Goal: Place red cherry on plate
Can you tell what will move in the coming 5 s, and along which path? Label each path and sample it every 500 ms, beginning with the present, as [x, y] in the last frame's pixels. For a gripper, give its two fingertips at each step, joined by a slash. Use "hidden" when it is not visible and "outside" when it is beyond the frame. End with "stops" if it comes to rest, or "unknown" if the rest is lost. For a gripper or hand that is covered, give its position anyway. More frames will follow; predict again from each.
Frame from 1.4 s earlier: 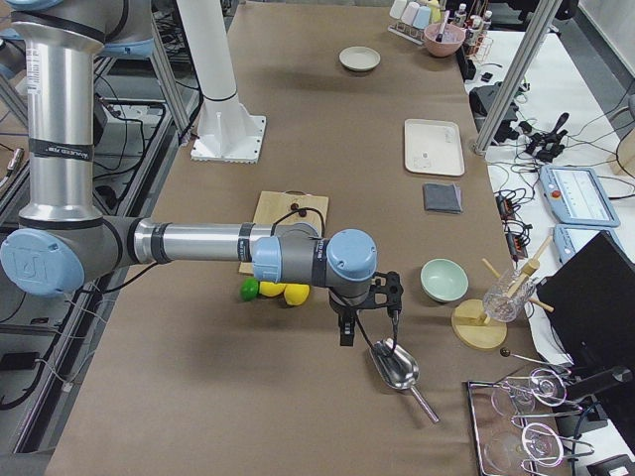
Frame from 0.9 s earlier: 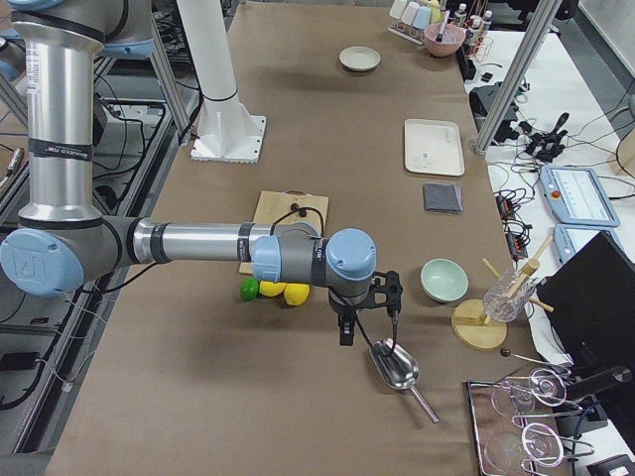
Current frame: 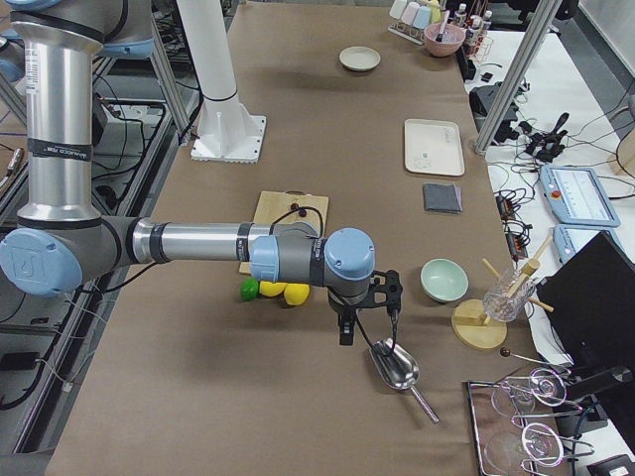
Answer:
robot's left gripper: outside outside outside outside outside outside outside outside [360, 9]/[357, 14] [366, 28]/[362, 34] [363, 40]/[358, 47]

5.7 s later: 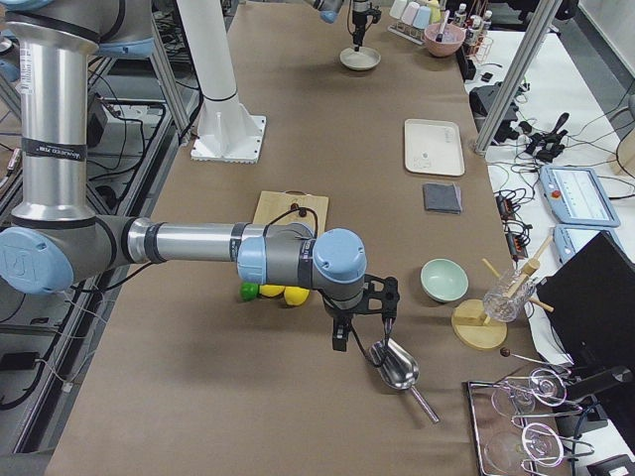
round cream plate: [359, 59] [365, 53] [371, 48] [374, 57] [369, 87] [350, 120] [336, 133] [328, 139] stops
robot's left gripper: [359, 46]/[355, 50] [358, 49]/[357, 50] [368, 41]/[368, 41] [379, 41]/[379, 41] [367, 76]/[367, 76] [347, 107]/[347, 107] [335, 119]/[335, 119] [326, 125]/[326, 125] [344, 109]/[345, 114] [370, 82]/[371, 88] [385, 58]/[384, 65]
robot's right gripper: [347, 304]/[343, 342] [348, 303]/[344, 341] [348, 301]/[344, 339] [345, 303]/[341, 341] [343, 305]/[339, 342] [342, 305]/[337, 343] [341, 304]/[336, 342] [342, 302]/[337, 340] [345, 292]/[342, 329] [352, 249]/[346, 283] [353, 197]/[343, 224]

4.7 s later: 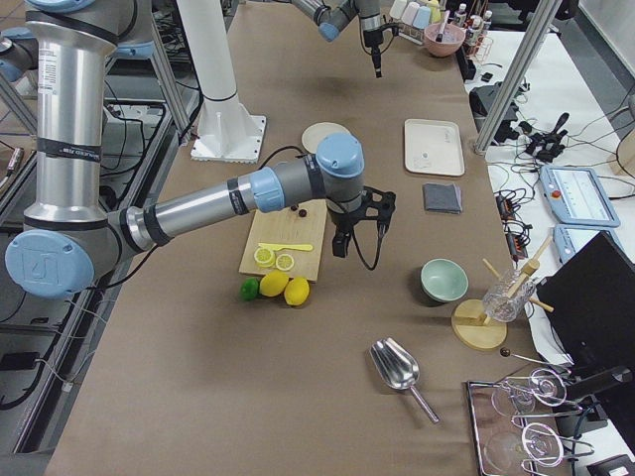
dark red cherry pair: [299, 209] [299, 209] [299, 209] [299, 209] [299, 209] [299, 209] [308, 195] [323, 171] [333, 152] [328, 147] [323, 141]
robot's left gripper: [378, 71]/[378, 77] [386, 51]/[385, 59] [384, 43]/[381, 52] [384, 42]/[380, 51] [385, 41]/[381, 50] [386, 41]/[381, 49] [386, 40]/[382, 48] [387, 34]/[382, 42] [385, 23]/[380, 32] [383, 14]/[378, 23] [383, 13]/[378, 22]
robot's right gripper: [353, 223]/[344, 254] [350, 184]/[340, 209] [326, 177]/[314, 197] [312, 182]/[299, 200] [308, 190]/[295, 207] [303, 198]/[293, 210] [299, 205]/[299, 205] [316, 187]/[315, 188] [334, 142]/[334, 142] [326, 134]/[325, 135] [321, 130]/[320, 131]

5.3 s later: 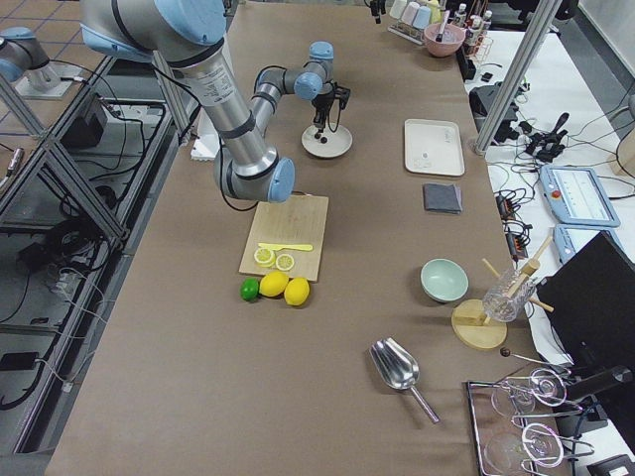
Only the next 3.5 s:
robot's left gripper: [383, 13]/[378, 22] [382, 11]/[377, 21] outside/[375, 4] outside outside outside outside outside
robot's right gripper: [322, 130]/[321, 133] [337, 128]/[332, 141] [353, 165]/[351, 184] [362, 224]/[366, 249] [362, 288]/[368, 321] [354, 314]/[357, 351] stops

